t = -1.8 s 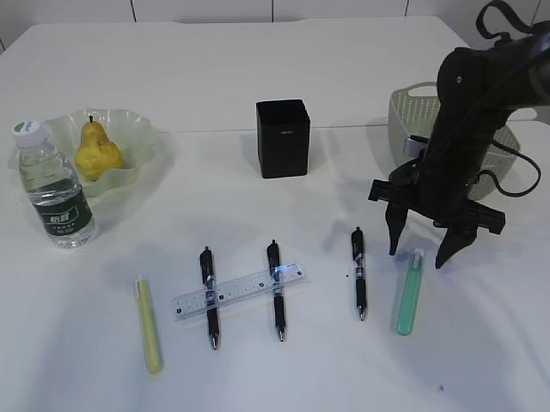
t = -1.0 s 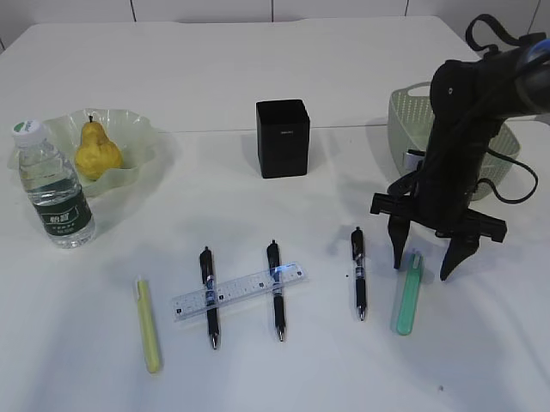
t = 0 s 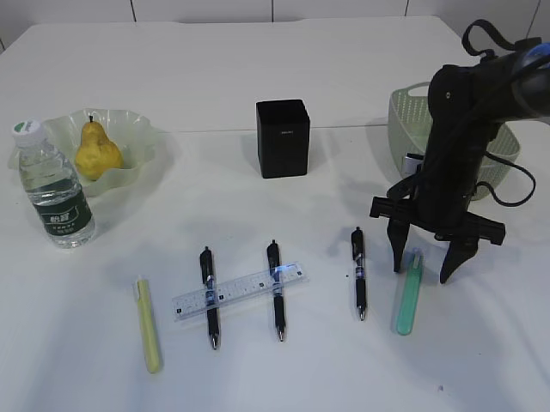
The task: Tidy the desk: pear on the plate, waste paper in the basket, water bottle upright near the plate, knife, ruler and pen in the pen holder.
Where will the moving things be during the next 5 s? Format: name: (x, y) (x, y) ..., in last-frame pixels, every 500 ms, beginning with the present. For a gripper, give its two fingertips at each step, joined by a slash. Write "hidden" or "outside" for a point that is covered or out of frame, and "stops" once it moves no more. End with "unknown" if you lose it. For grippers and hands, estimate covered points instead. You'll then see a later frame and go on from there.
green utility knife: (410, 292) (410, 292) (410, 292) (410, 292) (411, 293) (413, 294) (419, 291) (417, 267) (386, 212) (362, 149) (335, 89)
robot's right gripper: (399, 270)/(441, 280) (399, 270)/(441, 280) (406, 272)/(434, 279) (401, 276)/(429, 284) (407, 278)/(423, 282) (408, 278)/(421, 282) (416, 279)/(429, 282) (412, 256)/(425, 258) (376, 184)/(388, 184) (355, 132)/(367, 132) (332, 66)/(343, 66)

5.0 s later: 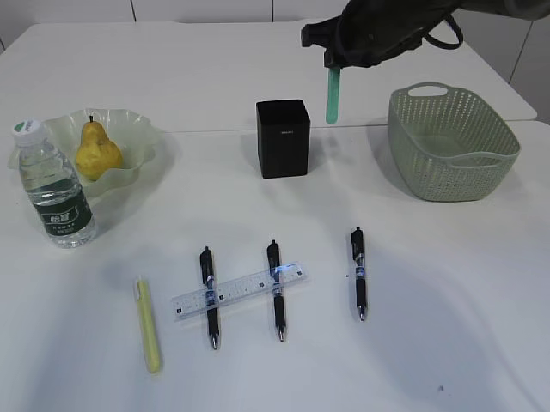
green utility knife: (333, 84) (316, 63) (300, 51) (289, 69) (280, 88) (280, 91) (278, 97) (276, 109) (274, 121) (272, 129) (272, 129)
robot's right gripper: (331, 60)/(342, 60) (308, 28)/(319, 27) (299, 31)/(309, 29) (286, 58)/(295, 55) (277, 75)/(286, 72) (276, 80)/(284, 76) (275, 81)/(286, 77) (276, 87)/(290, 83) (281, 81)/(296, 77) (299, 42)/(316, 38) (318, 29)/(334, 19)

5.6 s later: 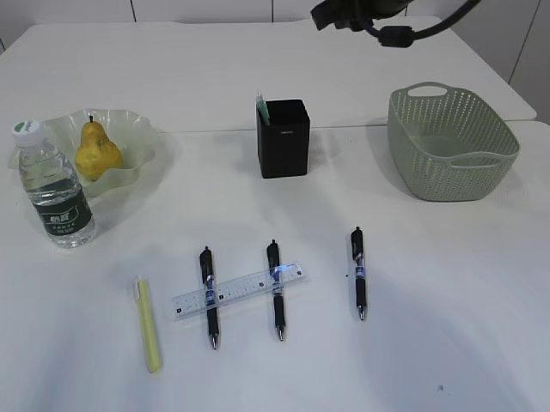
robot's left gripper: outside outside outside outside/(34, 177) (43, 224)/(94, 213) (52, 225)/(102, 212) (92, 232)/(142, 221) (87, 271)/(140, 264) (99, 278)/(149, 270) (107, 281)/(156, 272) (97, 294)/(147, 286)
robot's right gripper: (342, 21)/(359, 12) (388, 22)/(408, 14) (420, 64)/(442, 56) (450, 105)/(474, 97) (458, 111)/(482, 103) (458, 112)/(482, 104) (461, 119)/(484, 112) (463, 124)/(486, 116) stops

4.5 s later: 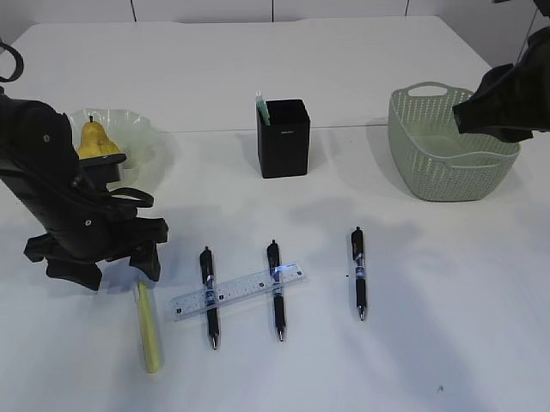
robot's left gripper: (107, 281)/(156, 272) (97, 293)/(148, 286) (96, 297)/(148, 288) (95, 290)/(147, 278) (104, 280)/(156, 270) (105, 293)/(157, 284) (103, 296)/(155, 287) (104, 297)/(155, 287) (108, 292)/(159, 282) (107, 291)/(158, 283) (103, 288)/(153, 282)

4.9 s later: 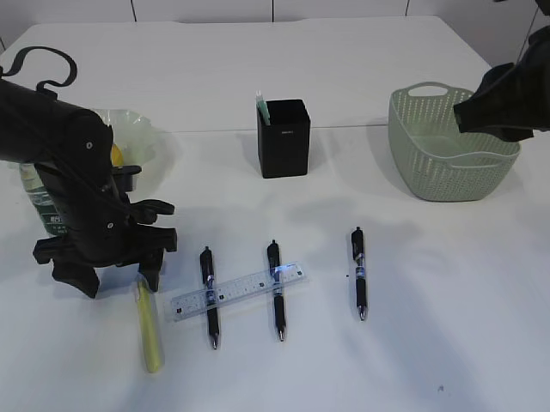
yellow utility knife: (148, 324) (148, 324) (148, 324) (147, 325) (141, 327) (123, 333) (112, 336) (113, 324) (120, 295) (133, 258) (148, 219)
robot's left gripper: (103, 289)/(154, 282) (102, 288)/(153, 282) (103, 288)/(154, 282) (103, 297)/(153, 290) (111, 298)/(144, 293) (122, 297)/(134, 296) (124, 297)/(132, 296) (125, 293)/(133, 293) (131, 258)/(138, 258) (139, 227)/(146, 227) (152, 189)/(159, 189)

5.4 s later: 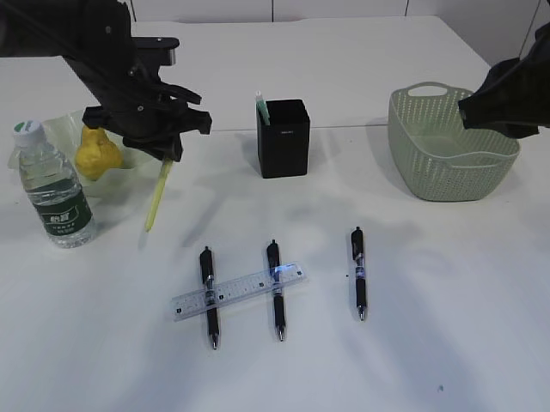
yellow utility knife: (160, 187) (174, 153) (189, 115) (210, 81) (230, 61) (250, 43) (267, 55) (270, 65) (273, 75) (276, 85) (274, 94)
robot's left gripper: (169, 149)/(175, 149) (175, 120)/(181, 120) (194, 72)/(200, 73) (206, 38)/(212, 38) (223, 9)/(229, 9) outside (265, 20)/(270, 20) (272, 36)/(277, 36) (274, 52)/(279, 53) (276, 52)/(281, 52) (276, 58)/(281, 58)

